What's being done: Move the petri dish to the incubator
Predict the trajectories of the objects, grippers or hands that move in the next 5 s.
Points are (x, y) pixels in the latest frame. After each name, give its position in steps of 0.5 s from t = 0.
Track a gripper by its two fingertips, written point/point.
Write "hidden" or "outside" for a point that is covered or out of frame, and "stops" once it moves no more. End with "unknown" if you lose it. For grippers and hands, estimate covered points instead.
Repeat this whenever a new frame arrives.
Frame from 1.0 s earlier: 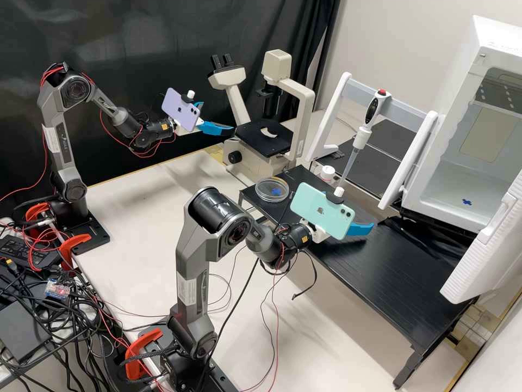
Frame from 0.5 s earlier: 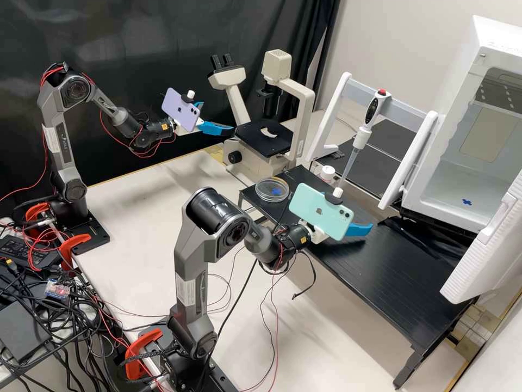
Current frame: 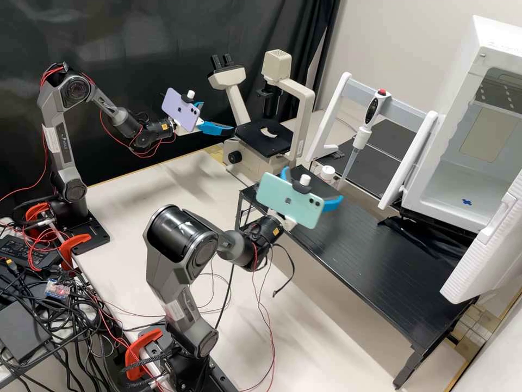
clear petri dish: hidden hidden (272, 189) (272, 189) (272, 189) (272, 189) (291, 195) (338, 210) (375, 219) (412, 215) (453, 205)
robot's right gripper: (336, 200)/(287, 173) (292, 184)/(241, 170) (295, 198)/(246, 183) (294, 198)/(264, 187) (294, 198)/(265, 187) (294, 198)/(265, 187) (301, 198)/(272, 186) (348, 215)/(317, 195) (389, 241)/(360, 215) (431, 234)/(400, 207) (473, 219)/(442, 193)

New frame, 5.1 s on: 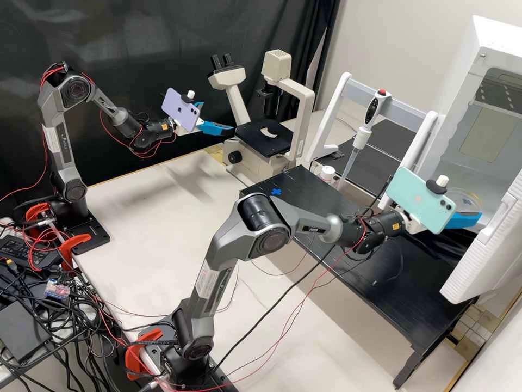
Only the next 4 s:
robot's right gripper: (475, 216)/(445, 191) (490, 212)/(460, 188) (484, 212)/(454, 189) (484, 214)/(454, 192) (494, 221)/(445, 187) (491, 228)/(441, 194) (483, 243)/(432, 203) (430, 223)/(379, 180) (367, 207)/(317, 165)

